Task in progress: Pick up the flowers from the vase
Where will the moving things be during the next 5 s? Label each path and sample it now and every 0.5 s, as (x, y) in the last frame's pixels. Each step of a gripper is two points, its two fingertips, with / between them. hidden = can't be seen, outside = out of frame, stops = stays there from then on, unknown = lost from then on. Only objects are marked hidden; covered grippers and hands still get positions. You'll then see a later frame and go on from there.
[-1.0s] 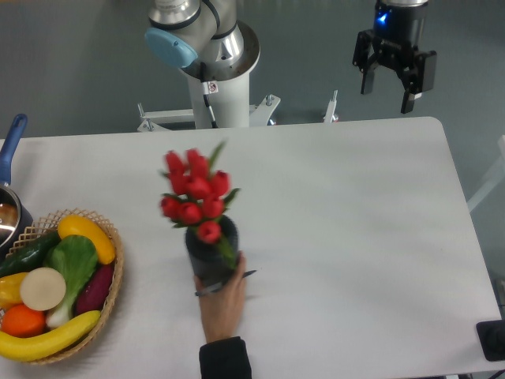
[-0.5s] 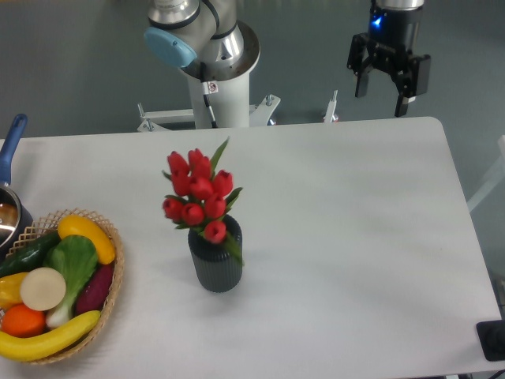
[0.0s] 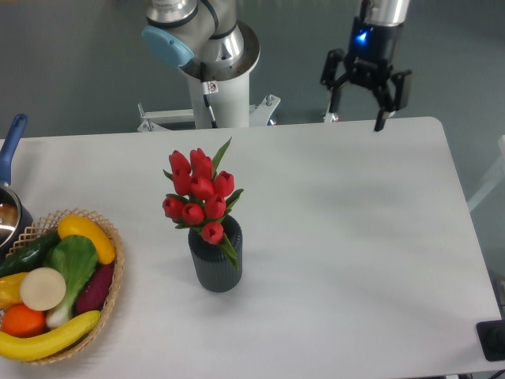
gripper: (374, 129)/(331, 113) (329, 172)/(289, 151) (279, 211)/(245, 183) (242, 220)/(210, 188) (234, 219)/(202, 186) (228, 226)/(198, 194) (218, 233)/(189, 199) (207, 237)/(184, 208) (205, 235)/(189, 215) (207, 231)/(196, 218) (206, 229)/(194, 215)

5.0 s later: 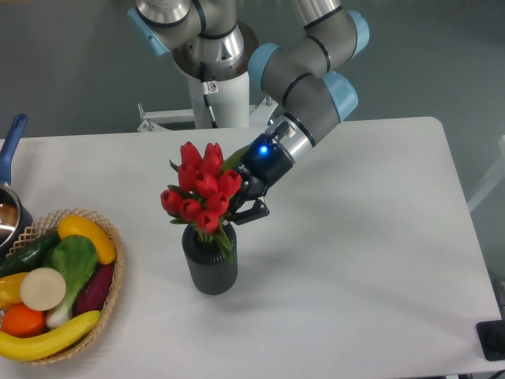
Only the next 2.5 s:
red tulip bouquet: (203, 197) (207, 182) (206, 152) (224, 126) (287, 114) (339, 117)
gripper: (206, 229)/(194, 215) (209, 218)/(194, 202) (205, 192)/(188, 176) (209, 171)/(189, 154) (288, 162)/(265, 148) (328, 164)/(305, 152)

